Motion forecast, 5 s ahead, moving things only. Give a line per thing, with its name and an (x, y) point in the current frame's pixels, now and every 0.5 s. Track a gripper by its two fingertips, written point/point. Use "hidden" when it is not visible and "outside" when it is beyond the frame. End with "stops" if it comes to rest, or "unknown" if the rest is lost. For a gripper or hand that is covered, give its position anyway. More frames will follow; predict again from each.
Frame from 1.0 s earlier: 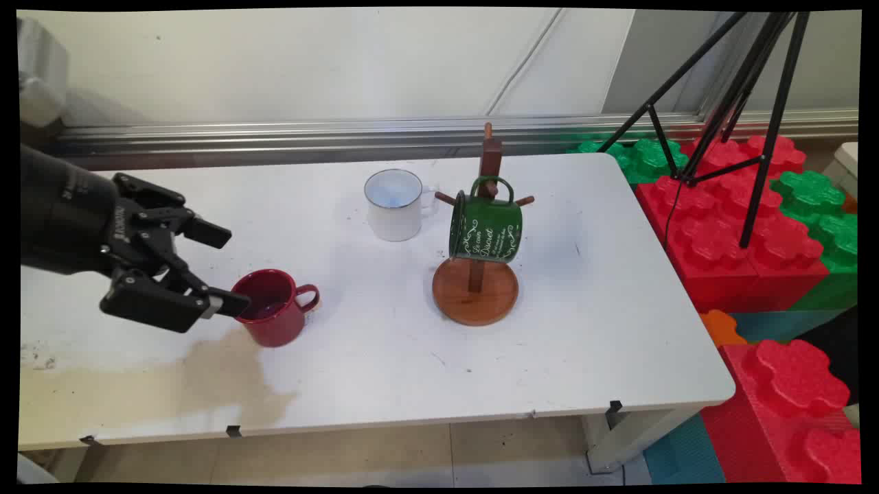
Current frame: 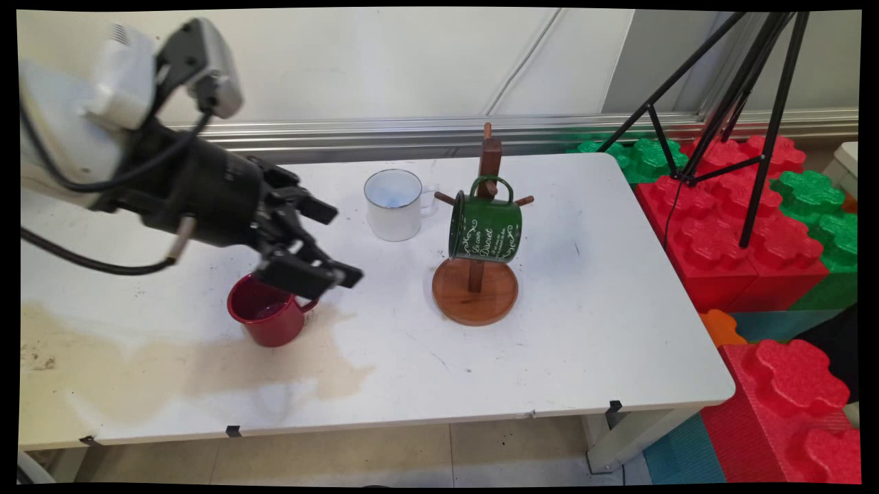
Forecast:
black robot gripper: (361, 276)/(335, 214) (411, 270)/(379, 216) (448, 259)/(413, 212) (486, 255)/(448, 211) (503, 255)/(465, 214) (516, 253)/(476, 213) (497, 239)/(485, 226) (497, 240)/(488, 230) (499, 243)/(491, 232) (501, 250)/(493, 238) (496, 266)/(489, 252)

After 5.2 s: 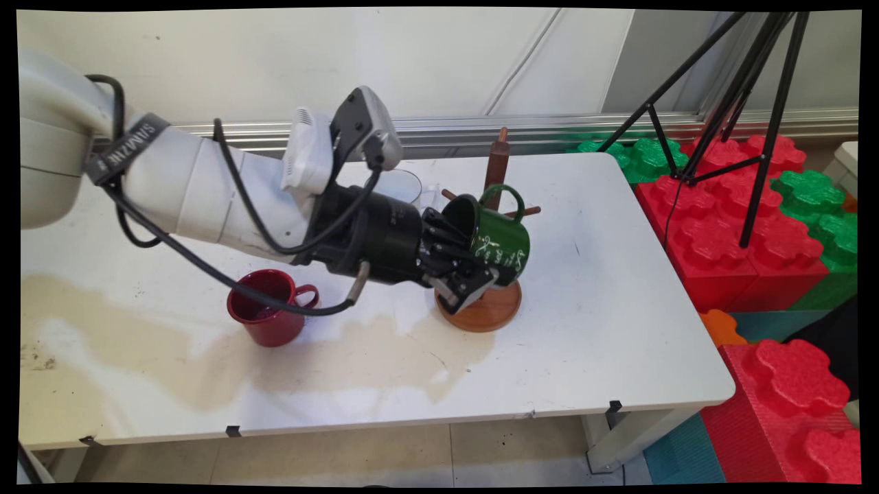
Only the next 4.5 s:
green mug with white lettering: (488, 236) (460, 242) (432, 248) (398, 244) (352, 218) (327, 209) (334, 220) (344, 234) (352, 247) (350, 255)
black robot gripper: (494, 272)/(488, 258) (457, 280)/(452, 266) (419, 288)/(415, 273) (381, 284)/(378, 269) (340, 255)/(339, 241) (325, 242)/(323, 229) (339, 249)/(336, 237) (349, 261)/(347, 248) (357, 272)/(354, 259) (357, 279)/(354, 267)

